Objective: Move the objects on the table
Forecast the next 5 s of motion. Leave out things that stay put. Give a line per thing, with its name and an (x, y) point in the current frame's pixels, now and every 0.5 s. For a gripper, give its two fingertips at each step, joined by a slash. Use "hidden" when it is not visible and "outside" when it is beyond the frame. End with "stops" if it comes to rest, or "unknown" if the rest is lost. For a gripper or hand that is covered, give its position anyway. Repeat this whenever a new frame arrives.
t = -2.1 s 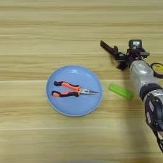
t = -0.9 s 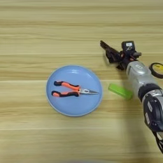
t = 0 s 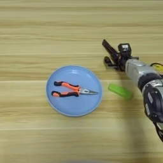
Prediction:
hex key set: (114, 55) (112, 55) (108, 55) (95, 60) (92, 65) (89, 69) (85, 74) stops
blue plate: (74, 91) (74, 91) (74, 91) (74, 91) (71, 94) (67, 97) (64, 101) stops
orange and black pliers: (73, 90) (73, 90) (73, 90) (73, 90) (70, 93) (66, 96) (63, 99) stops
black robot gripper: (105, 57)/(122, 51) (105, 59)/(116, 54) (105, 59)/(113, 55) (94, 65)/(102, 59) (93, 66)/(100, 58) (92, 67)/(99, 57) (90, 67)/(98, 56) (112, 58)/(123, 48) (134, 48)/(149, 40) (144, 56)/(161, 50) (148, 66)/(162, 59)

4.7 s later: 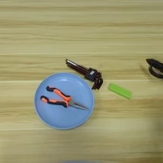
black tape roll with yellow core: (158, 70) (158, 70) (158, 70) (158, 70) (157, 70) (156, 70) (151, 64) (136, 53) (115, 63) (110, 67) (110, 68)
black robot gripper: (146, 60)/(162, 54) (150, 70)/(162, 63) (148, 71)/(162, 64) (147, 73)/(162, 65) (145, 73)/(162, 65) (145, 72)/(162, 65) (142, 66)/(157, 59) (127, 57)/(143, 50) (108, 68)/(120, 58) (104, 72)/(115, 60) (104, 74)/(114, 60)

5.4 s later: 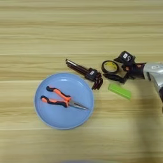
green rectangular block: (120, 91) (120, 91) (120, 91) (120, 91) (120, 91) (120, 91) (120, 90) (120, 90) (117, 92) (115, 93) (115, 103)
black robot gripper: (103, 74)/(114, 60) (110, 68)/(119, 51) (116, 67)/(123, 49) (120, 91)/(123, 71) (118, 102)/(120, 81) (118, 99)/(119, 82) (117, 96)/(119, 84) (117, 94)/(118, 86) (115, 96)/(115, 87) (113, 98)/(112, 88) (113, 108)/(112, 98)

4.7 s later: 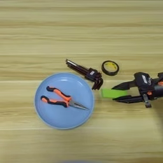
green rectangular block: (115, 94) (115, 109) (114, 106) stops
black robot gripper: (112, 99)/(111, 89) (114, 114)/(112, 104) (112, 111)/(111, 101) (112, 112)/(110, 97) (113, 108)/(109, 85) (109, 97)/(106, 71) (96, 86)/(95, 60) (82, 88)/(82, 63) (72, 99)/(73, 75) (68, 108)/(68, 85) (66, 106)/(65, 89)

